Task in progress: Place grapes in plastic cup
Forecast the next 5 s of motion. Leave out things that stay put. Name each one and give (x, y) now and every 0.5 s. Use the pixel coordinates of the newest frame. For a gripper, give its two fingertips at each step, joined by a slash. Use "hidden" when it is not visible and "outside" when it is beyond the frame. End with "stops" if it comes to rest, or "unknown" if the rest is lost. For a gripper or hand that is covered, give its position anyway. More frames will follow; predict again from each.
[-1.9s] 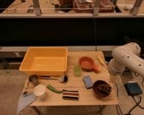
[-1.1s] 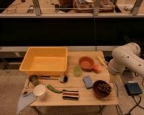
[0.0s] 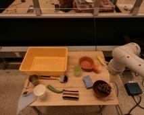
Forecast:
robot's right gripper: (110, 82)/(107, 69) (110, 82)/(107, 69) (112, 84)/(109, 70) (113, 90)/(109, 76) (113, 92)/(110, 78) (113, 92)/(110, 78) (113, 92)/(111, 78) (112, 88)/(109, 74) (109, 90)/(107, 77) (107, 94)/(105, 81) (108, 94)/(107, 81)

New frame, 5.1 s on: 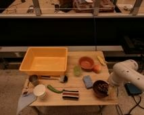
bunch of dark grapes: (105, 88) (104, 89) (105, 89) (107, 87) (108, 78) (107, 66) (97, 65) (91, 63) (87, 64) (83, 64) (79, 64)
robot's right gripper: (108, 93)/(107, 81) (108, 90)/(108, 84) (109, 89)/(108, 86) (110, 84)/(110, 82) (115, 71)/(115, 68) (111, 62)/(111, 59) (101, 60)/(101, 57) (95, 59)/(95, 56) (90, 59)/(89, 56) (85, 59)/(85, 57) (82, 59)/(81, 57)

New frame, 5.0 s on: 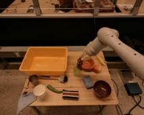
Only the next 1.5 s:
robot's right gripper: (82, 59)/(81, 57) (80, 59)/(80, 57) (79, 60)/(78, 56) (80, 64)/(78, 52)

